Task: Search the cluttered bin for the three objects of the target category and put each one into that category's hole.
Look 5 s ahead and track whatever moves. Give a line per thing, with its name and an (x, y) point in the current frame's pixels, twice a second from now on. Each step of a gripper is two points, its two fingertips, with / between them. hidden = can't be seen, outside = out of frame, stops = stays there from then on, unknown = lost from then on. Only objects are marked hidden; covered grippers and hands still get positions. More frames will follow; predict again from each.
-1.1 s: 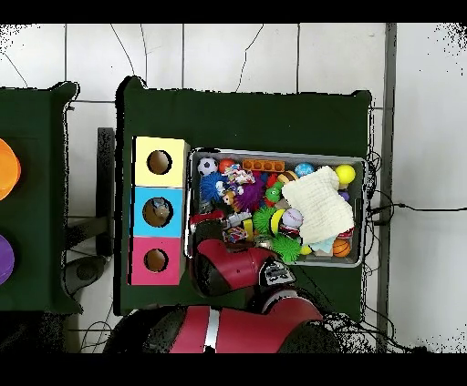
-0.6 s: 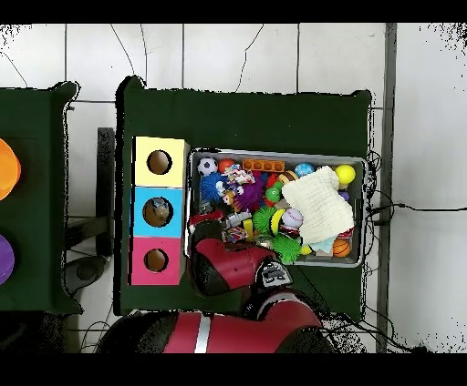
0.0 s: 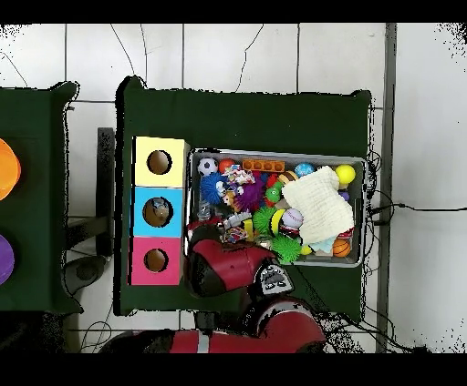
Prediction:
robot gripper: (202, 224)/(222, 218) (211, 235)/(232, 231) (218, 241)/(239, 238) (218, 242)/(239, 239) (220, 248)/(242, 247) (220, 252)/(242, 252) (213, 253)/(236, 253) (205, 251)/(227, 250) (203, 247)/(225, 245) stops

